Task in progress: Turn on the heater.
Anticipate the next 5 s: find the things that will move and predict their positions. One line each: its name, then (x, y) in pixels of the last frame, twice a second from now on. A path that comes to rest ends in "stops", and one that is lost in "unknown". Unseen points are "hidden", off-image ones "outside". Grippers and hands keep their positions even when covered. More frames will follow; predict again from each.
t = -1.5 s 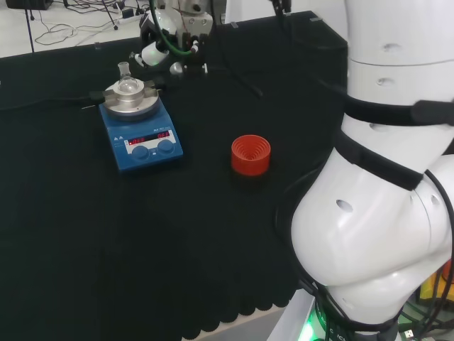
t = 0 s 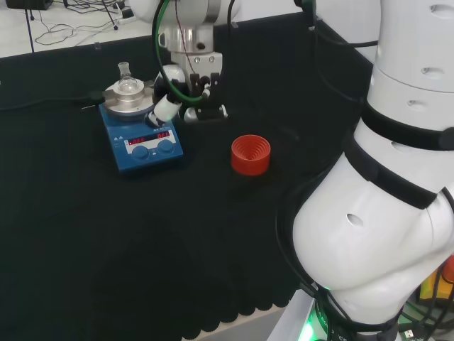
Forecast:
robot's hand: (153, 113) (164, 130) (167, 129) (160, 135) (160, 142) (163, 144) (162, 147) (163, 148) stops

